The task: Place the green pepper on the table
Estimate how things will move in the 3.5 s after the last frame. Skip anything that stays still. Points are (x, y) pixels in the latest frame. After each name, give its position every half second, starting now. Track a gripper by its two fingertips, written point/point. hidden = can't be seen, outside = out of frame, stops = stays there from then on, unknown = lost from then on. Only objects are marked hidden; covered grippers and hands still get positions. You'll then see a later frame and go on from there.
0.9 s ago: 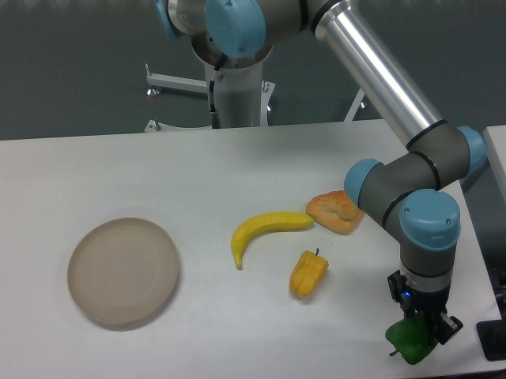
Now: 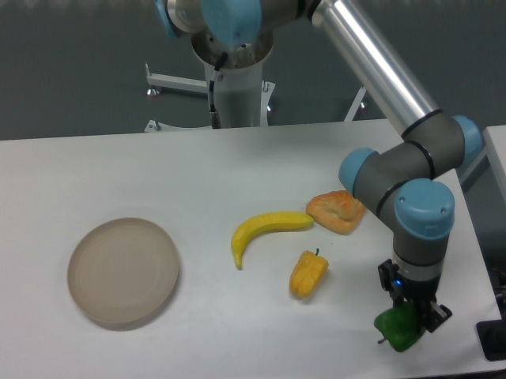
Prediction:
green pepper: (399, 327) (399, 284) (399, 248) stops
gripper: (417, 327)/(405, 316) (405, 284)/(394, 273) (414, 246)/(403, 237) (410, 241)/(398, 234) (409, 243)/(397, 235) (411, 243)/(397, 234) (423, 247)/(392, 227) (435, 248)/(399, 226)

